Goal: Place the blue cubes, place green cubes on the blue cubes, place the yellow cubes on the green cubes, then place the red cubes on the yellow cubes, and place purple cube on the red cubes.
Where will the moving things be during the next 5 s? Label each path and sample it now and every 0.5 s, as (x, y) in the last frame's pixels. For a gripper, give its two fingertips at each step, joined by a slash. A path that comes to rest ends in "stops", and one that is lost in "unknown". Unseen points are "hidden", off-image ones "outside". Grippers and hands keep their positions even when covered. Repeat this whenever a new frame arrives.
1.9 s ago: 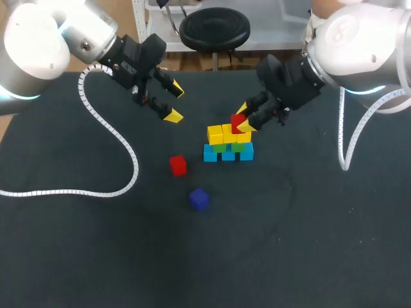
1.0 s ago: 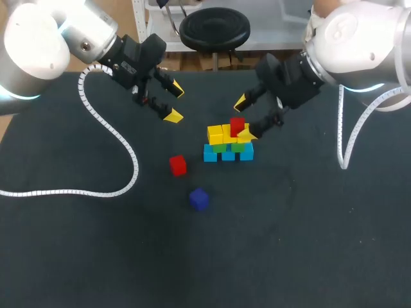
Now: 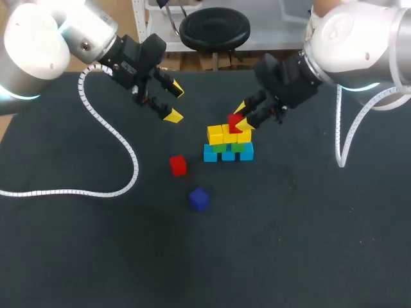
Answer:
robot's left gripper: (180, 95)/(179, 119) (180, 95)/(179, 119) (180, 95)/(179, 119) (180, 95)/(179, 119) (180, 95)/(179, 119) (180, 95)/(179, 119) (180, 95)/(179, 119) (180, 95)/(179, 119) (182, 94)/(181, 118) (167, 122)/(172, 143) (156, 150)/(166, 174)
robot's right gripper: (239, 127)/(238, 117) (241, 126)/(240, 117) (240, 127)/(239, 117) (240, 126)/(239, 117) (242, 132)/(239, 105) (257, 129)/(254, 101) (273, 129)/(269, 100) (280, 131)/(276, 102) stops

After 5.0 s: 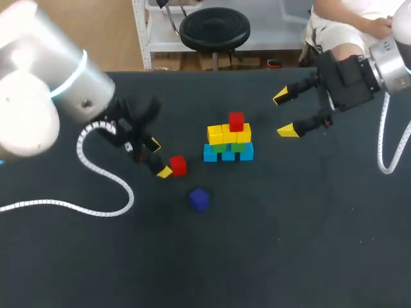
red cube: (178, 166) (178, 166) (178, 166) (178, 166) (178, 166) (178, 166) (178, 165) (180, 157) (182, 148) (186, 137) (194, 125)
robot's left gripper: (156, 150)/(166, 174) (153, 153)/(166, 179) (163, 149)/(173, 171) (169, 151)/(179, 174) (170, 148)/(180, 171) (168, 151)/(178, 174) (170, 155)/(177, 173) (175, 156)/(177, 164) (175, 148)/(176, 156) (179, 132)/(179, 141) (189, 123)/(189, 132)

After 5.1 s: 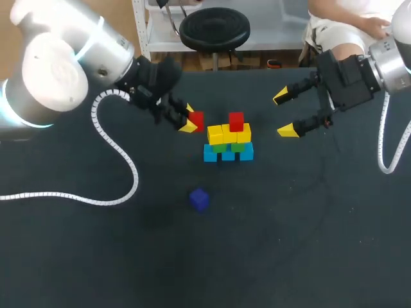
red cube: (196, 122) (200, 120) (201, 119) (202, 117) (211, 119) (220, 126) (224, 129) (222, 130) (223, 128) (220, 125) (221, 124)
robot's left gripper: (193, 120)/(192, 129) (199, 116)/(198, 125) (198, 116)/(198, 124) (198, 116)/(198, 124) (208, 113)/(208, 122) (214, 125)/(215, 134) (219, 127)/(221, 136) (218, 128)/(220, 138) (218, 126)/(220, 134) (215, 123)/(217, 132) (215, 120)/(217, 129)

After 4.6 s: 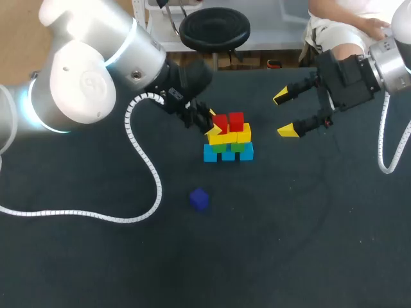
robot's left gripper: (215, 123)/(217, 132) (216, 120)/(218, 129) (217, 121)/(219, 129) (218, 121)/(219, 130) (217, 122)/(219, 131) (218, 123)/(220, 132) (218, 123)/(220, 131) (217, 117)/(222, 135) (213, 113)/(221, 140) (213, 130)/(217, 149) (226, 155)/(226, 155)

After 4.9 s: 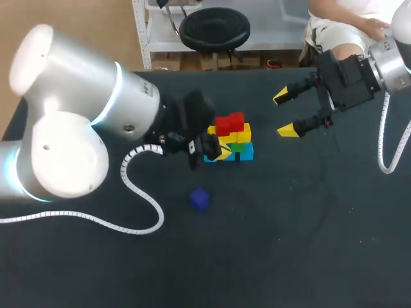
robot's left gripper: (226, 153)/(226, 154) (226, 151)/(226, 151) (230, 149)/(230, 149) (232, 144)/(232, 144) (235, 143)/(235, 143) (235, 149)/(235, 149) (229, 148)/(229, 148) (231, 145)/(231, 145) (231, 144)/(231, 144) stops

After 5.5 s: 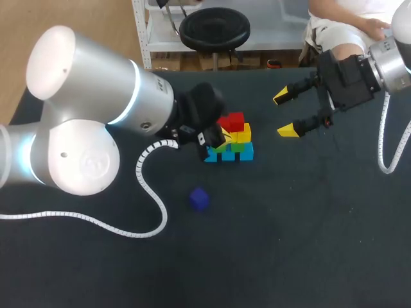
robot's left gripper: (227, 140)/(227, 140) (226, 139)/(226, 139) (227, 136)/(227, 136) (227, 137)/(227, 137) (230, 135)/(230, 135) (224, 152)/(224, 153) (216, 147)/(216, 147) (224, 144)/(224, 144) (227, 141)/(227, 141) stops

